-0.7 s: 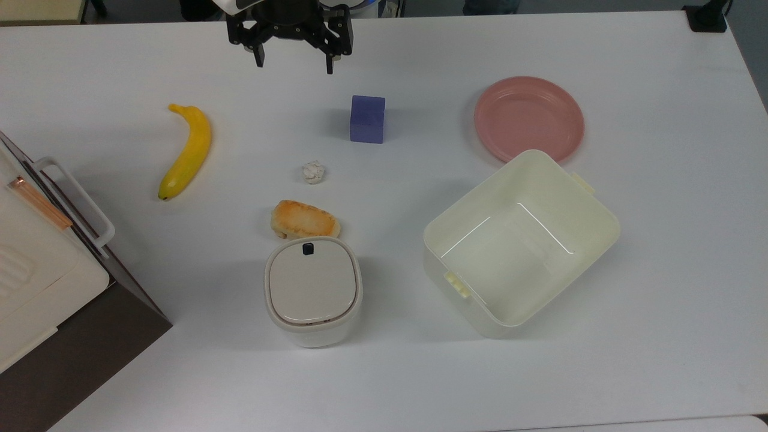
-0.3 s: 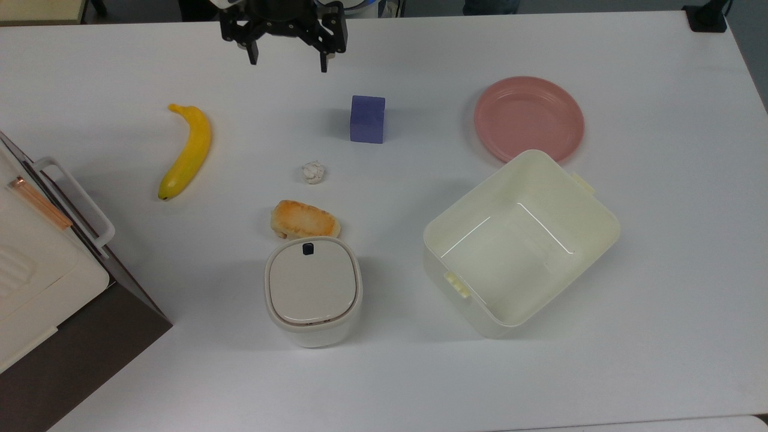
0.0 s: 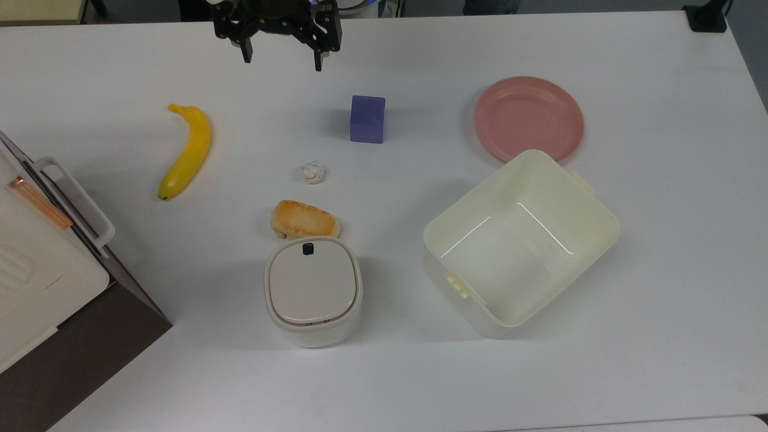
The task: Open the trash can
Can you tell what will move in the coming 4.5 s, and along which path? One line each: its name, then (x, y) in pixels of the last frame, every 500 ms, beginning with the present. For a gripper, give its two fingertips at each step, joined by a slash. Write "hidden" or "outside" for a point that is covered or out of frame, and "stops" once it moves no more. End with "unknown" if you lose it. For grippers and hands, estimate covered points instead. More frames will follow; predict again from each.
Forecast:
white trash can lid: (312, 282) (312, 282) (312, 282) (312, 282) (312, 282) (312, 282) (312, 282) (312, 283) (312, 288) (312, 302)
gripper: (253, 62)/(317, 69) (255, 63)/(319, 69) (265, 66)/(328, 70) (283, 76)/(344, 78) (284, 100)/(322, 101) (278, 175)/(295, 176) (292, 243)/(301, 243) (310, 257)/(310, 257) (306, 258)/(306, 258) (267, 167)/(292, 170)

